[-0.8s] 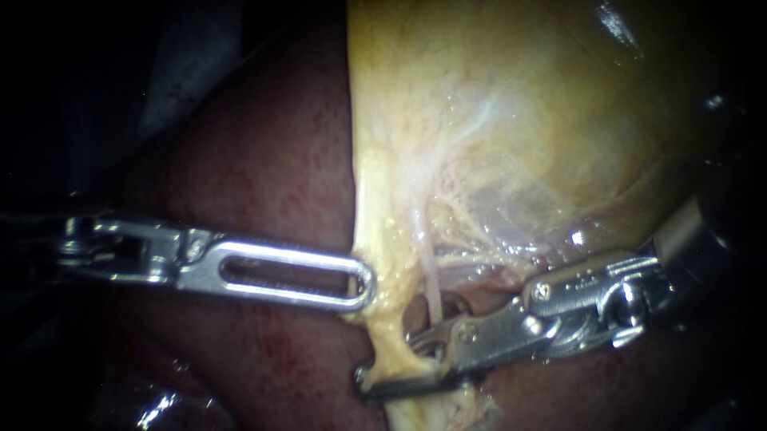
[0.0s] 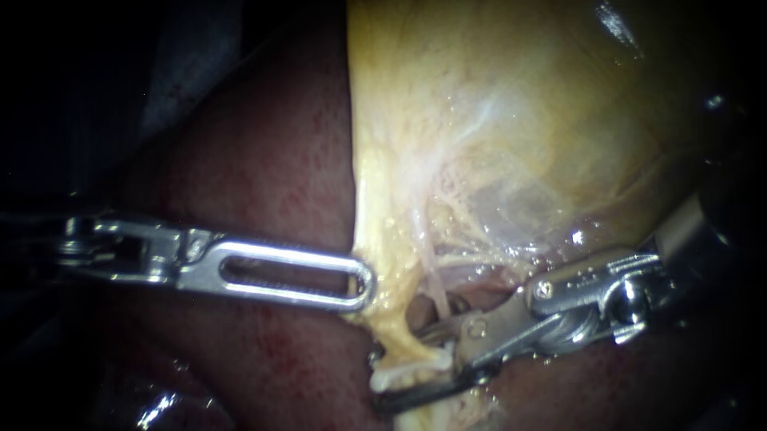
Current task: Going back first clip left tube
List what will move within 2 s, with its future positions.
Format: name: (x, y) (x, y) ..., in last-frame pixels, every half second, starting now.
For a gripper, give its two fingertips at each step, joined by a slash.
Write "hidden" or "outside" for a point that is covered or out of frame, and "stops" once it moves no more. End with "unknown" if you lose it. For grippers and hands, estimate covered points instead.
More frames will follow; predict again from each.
yellow tissue tube (cystic duct): (391, 321) (388, 321) (389, 319) (401, 314) (417, 308)
left gripper: (375, 285)/(368, 287) (374, 284)/(367, 286) (377, 280)/(369, 284) (390, 267)/(382, 270) (410, 254)/(403, 258)
right gripper: (374, 354)/(378, 407) (401, 320)/(408, 389) (476, 263)/(491, 336) (527, 224)/(544, 300) (531, 217)/(549, 294)

